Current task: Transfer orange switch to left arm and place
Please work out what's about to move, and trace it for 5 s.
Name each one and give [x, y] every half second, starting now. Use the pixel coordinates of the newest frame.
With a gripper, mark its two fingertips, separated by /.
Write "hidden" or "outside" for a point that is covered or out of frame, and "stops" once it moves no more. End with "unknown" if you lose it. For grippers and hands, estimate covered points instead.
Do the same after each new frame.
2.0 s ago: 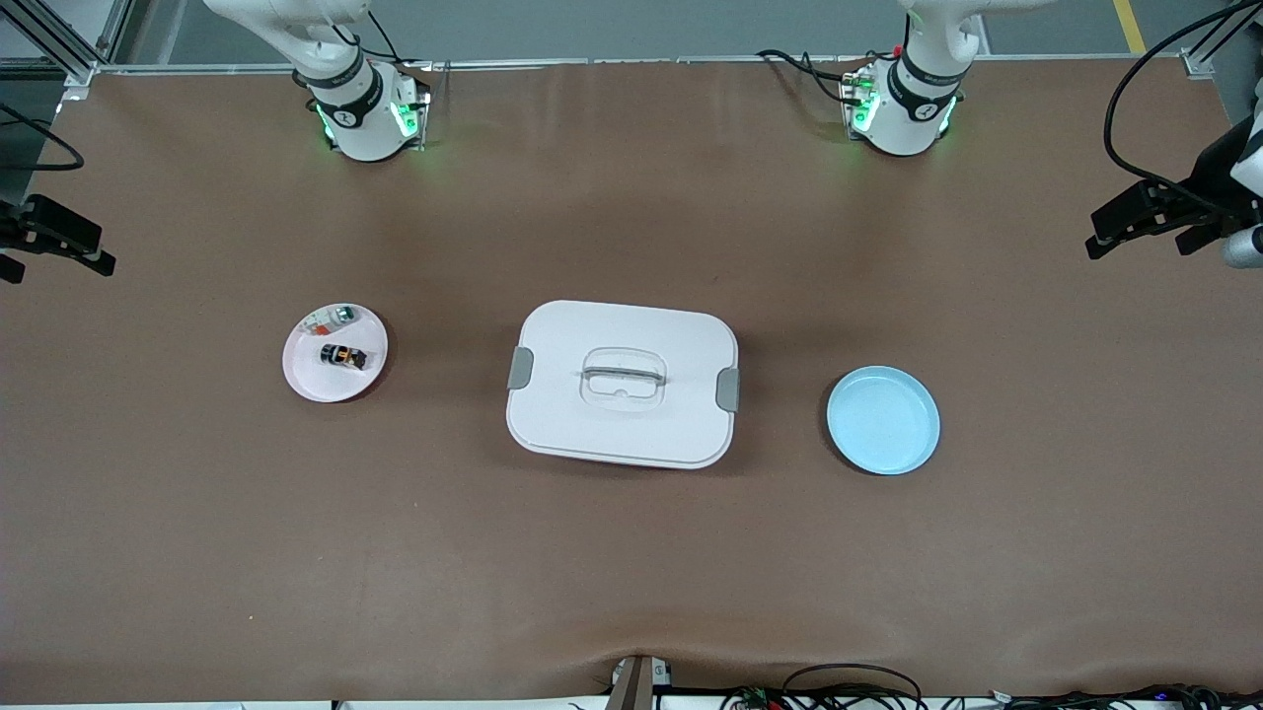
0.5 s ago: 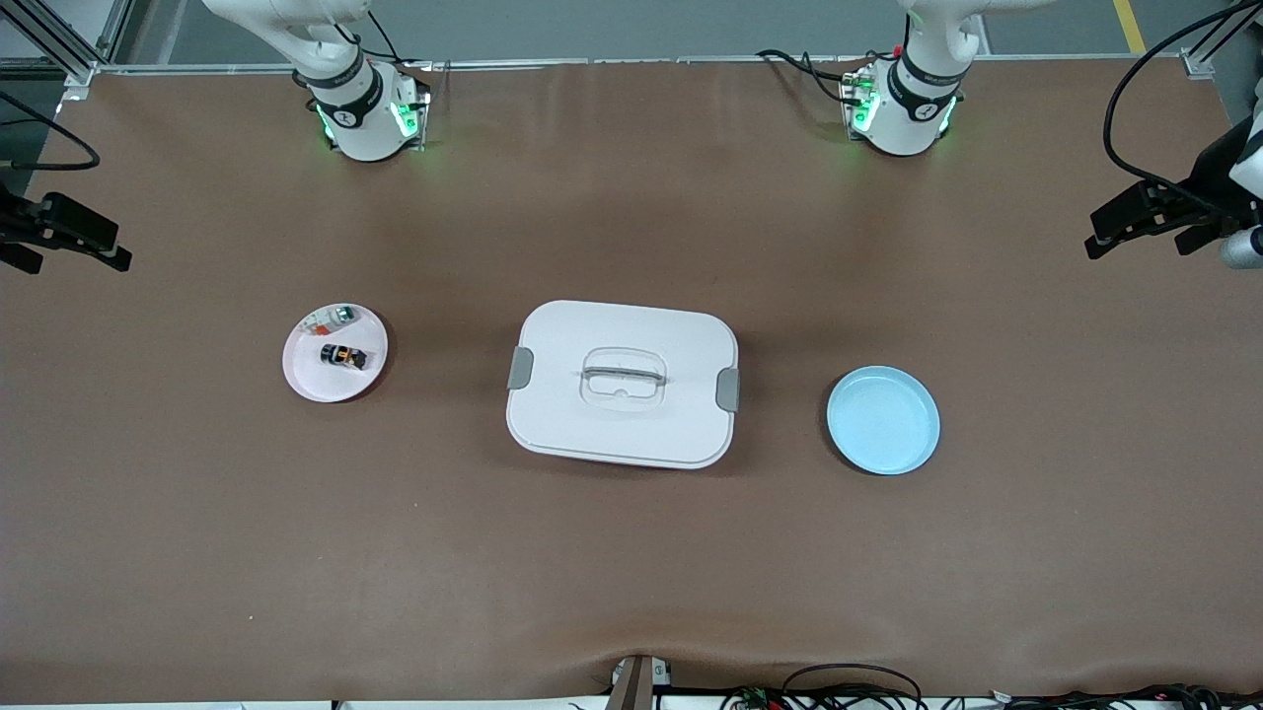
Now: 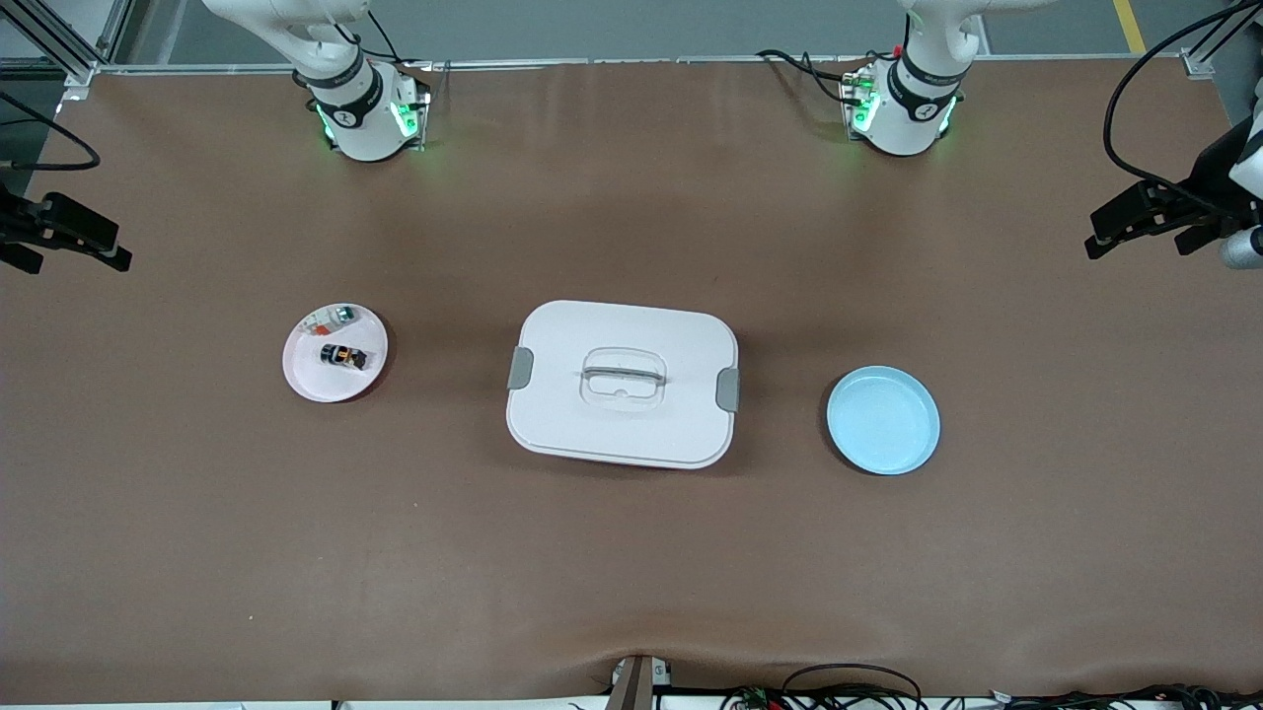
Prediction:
robot's right gripper: [43, 266]/[126, 264] [68, 289]/[146, 286] [102, 332]/[173, 330] [98, 369]/[166, 372] [219, 384]/[271, 394] [271, 374]/[321, 381] [285, 363]/[333, 370] [297, 360]/[344, 367] [304, 359]/[351, 364] [307, 355]/[354, 361] [313, 351]/[359, 356]

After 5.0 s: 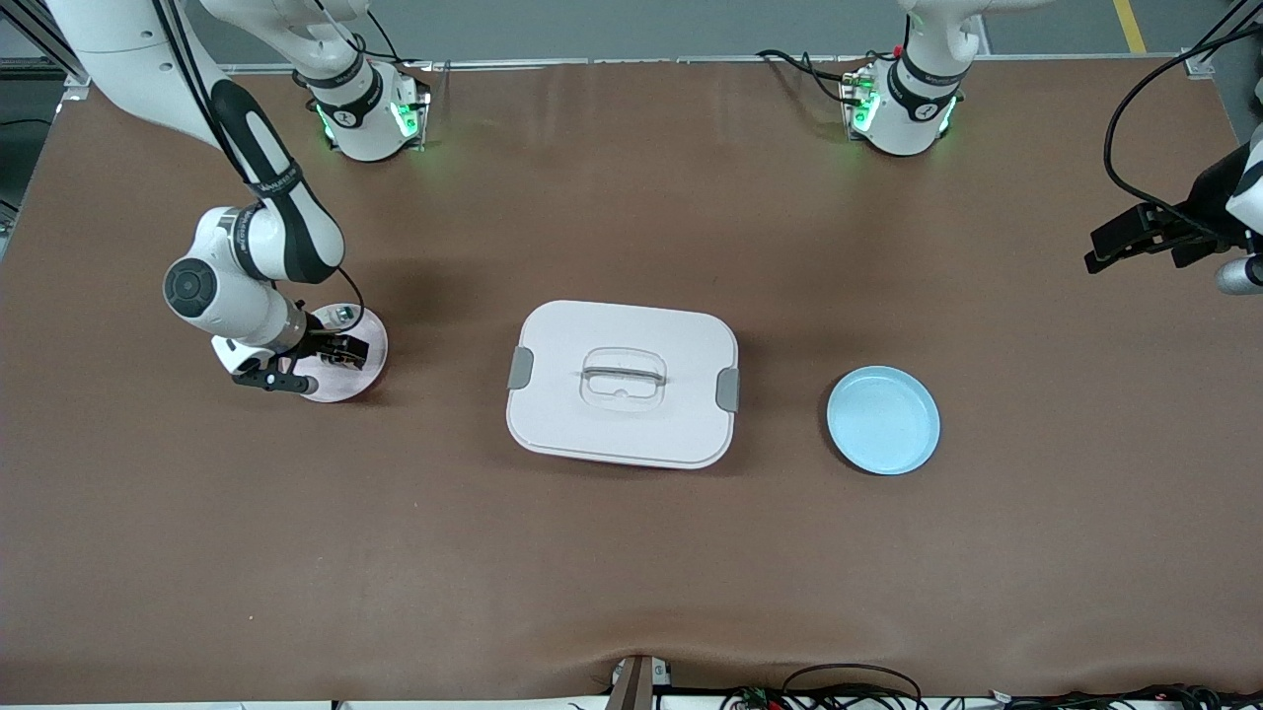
orange and black switch: [343, 357] [343, 357] [344, 357] [361, 363] [379, 368] [449, 368] [556, 347] [617, 349] [641, 344] [645, 359] [683, 312]
robot's left gripper: [1091, 266]/[1171, 261] [1092, 266]/[1172, 261] [1089, 267]/[1169, 262] [1059, 264]/[1124, 264] [968, 239]/[1017, 250] [844, 220]/[895, 236] [782, 196]/[832, 220] [735, 232]/[782, 257] [718, 254]/[758, 278] [687, 270]/[728, 292] [677, 285]/[717, 305]
robot's right gripper: [314, 350]/[360, 356] [316, 350]/[361, 356] [323, 353]/[357, 359] [326, 353]/[360, 367] [362, 347]/[390, 371] [443, 337]/[461, 377] [554, 309]/[569, 355] [615, 315]/[625, 364] [646, 306]/[652, 356] [652, 316]/[653, 367] [690, 273]/[691, 326]

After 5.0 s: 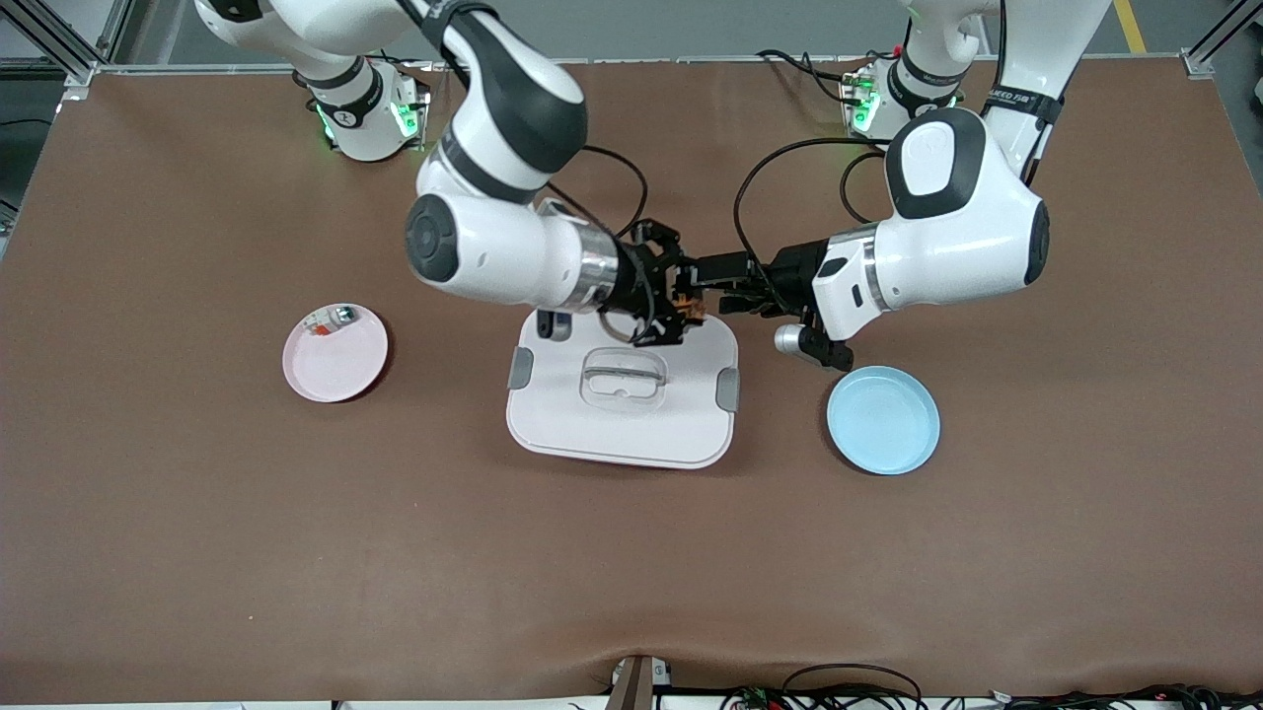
orange and black switch: [687, 308] [699, 298] [683, 316] [685, 324] [695, 329] [697, 330] [700, 331] [720, 320] [809, 276] [957, 223] [1115, 218]
robot's left gripper: [677, 285]/[717, 305] [676, 289]/[716, 308] [680, 294]/[719, 314] [680, 294]/[719, 314] [678, 297]/[711, 314] [679, 302]/[696, 311] [681, 303]/[698, 313] [694, 293]/[710, 304] [788, 244]/[808, 261] [929, 191]/[957, 208] [1079, 189]/[1109, 198]
robot's right gripper: [696, 268]/[697, 320] [711, 256]/[712, 308] [695, 276]/[693, 330] [699, 283]/[696, 337] [710, 293]/[706, 347] [711, 296]/[708, 349] [709, 286]/[704, 357] [676, 287]/[686, 355] [562, 285]/[599, 340] [430, 279]/[485, 311] [293, 275]/[358, 282]

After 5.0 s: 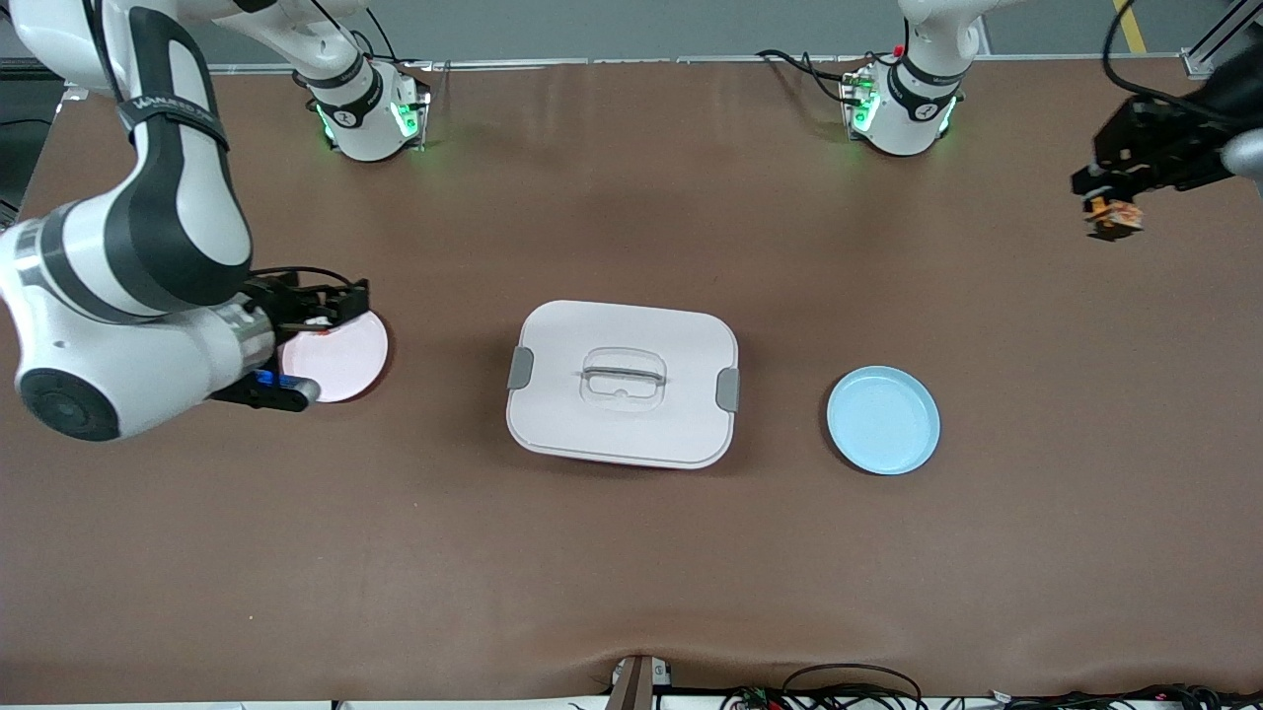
orange and black switch: [1113, 217] [1148, 245] [1090, 285] [1013, 310] [965, 333] [930, 347] [910, 371] [891, 394] [883, 405] stops
robot's left gripper: [1073, 188]/[1103, 198] [1102, 225]/[1128, 214] [1056, 279]/[1074, 259] [990, 323]/[998, 299] [953, 348]/[954, 325] [919, 357]/[920, 335] [900, 380]/[901, 359] [880, 406]/[882, 385] [868, 413]/[871, 393] stops
robot's right gripper: [299, 275]/[363, 283] [211, 254]/[284, 250] [151, 195]/[229, 195] [148, 177]/[226, 177] [145, 178]/[224, 177] [133, 186]/[215, 184] [110, 188]/[190, 186] [98, 179]/[177, 177] [95, 187]/[175, 185] [85, 190]/[166, 187] [85, 197]/[167, 195]

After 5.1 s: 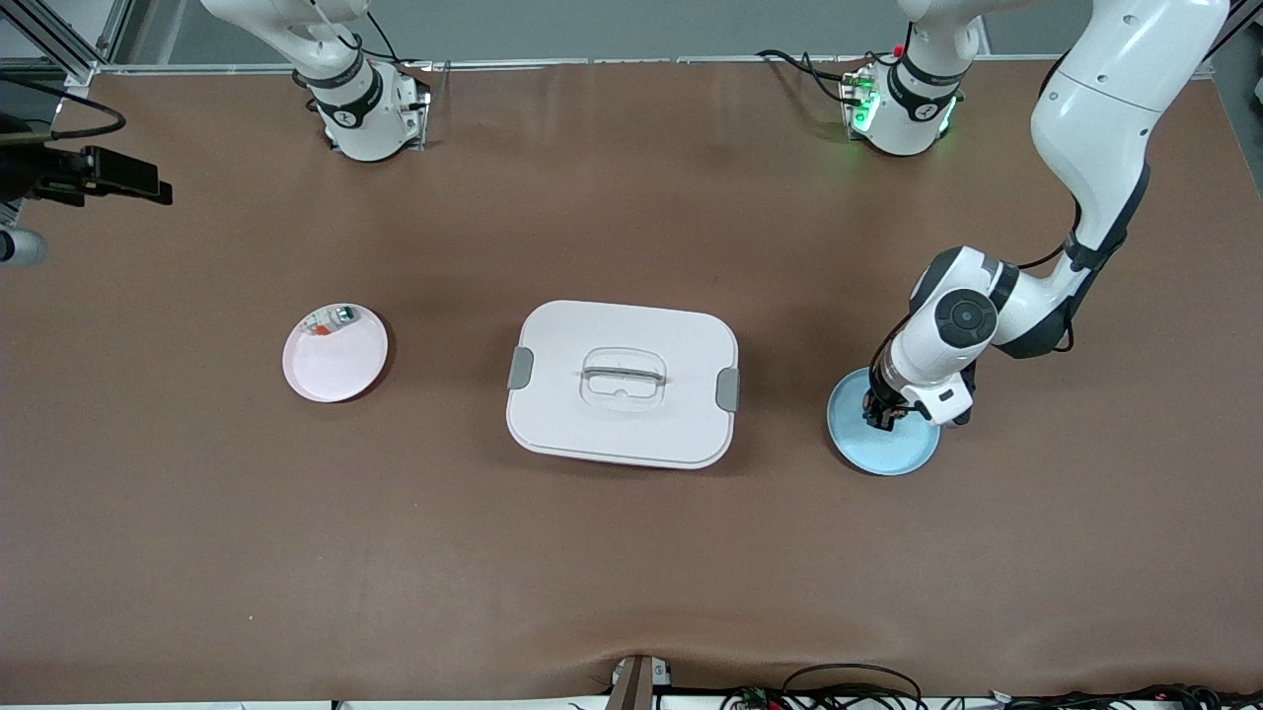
robot's left gripper: [869, 417]/[872, 397] [870, 428]/[876, 390] [873, 438]/[880, 390] [878, 444]/[884, 395] [876, 443]/[886, 395] [880, 425]/[904, 385] [884, 404]/[924, 380] [901, 389]/[952, 385] [931, 384]/[986, 386] [971, 385]/[1031, 385] [1001, 362]/[1066, 361]
robot's right gripper: [88, 196]/[169, 194] [82, 181]/[162, 180] [65, 206]/[147, 205] [28, 232]/[119, 237] [32, 237]/[121, 241] stops

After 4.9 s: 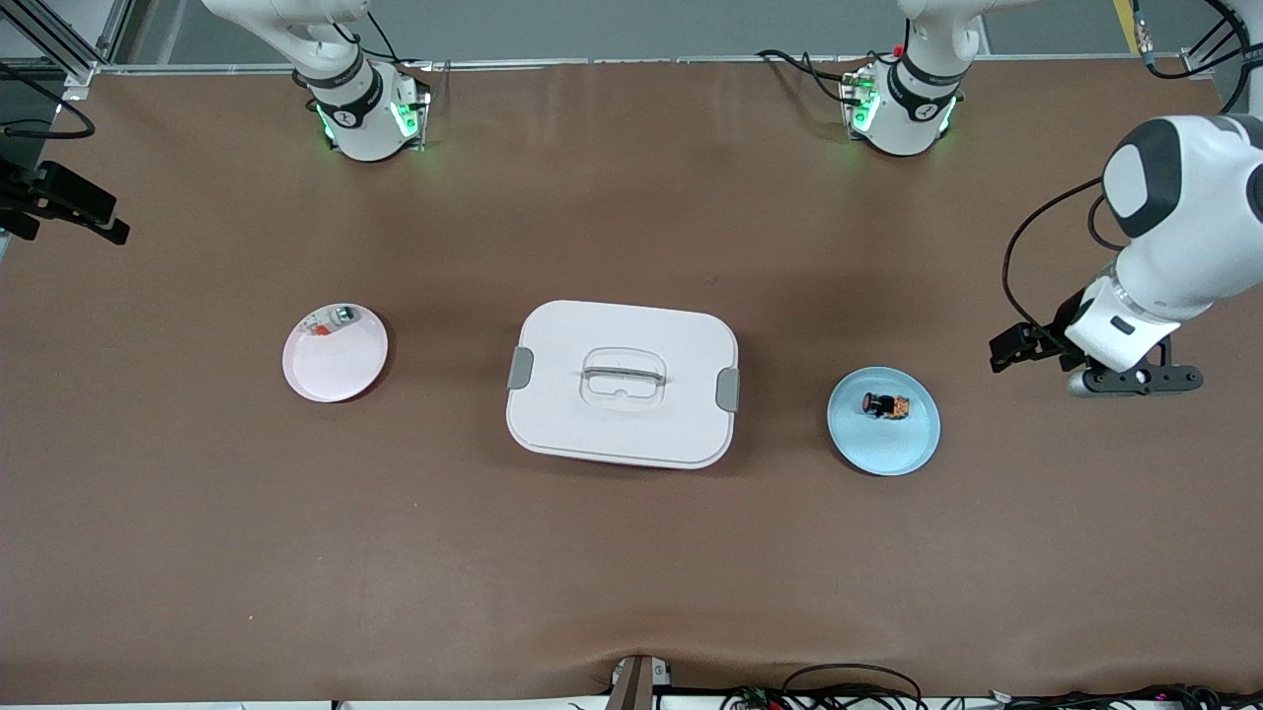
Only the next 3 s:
robot's left gripper: [997, 368]/[1061, 366] [1021, 336]/[1090, 334] [1029, 325]/[1101, 323] [1047, 324]/[1123, 323] [1074, 295]/[1155, 293] [1082, 273]/[1166, 273] [1080, 271]/[1164, 270]

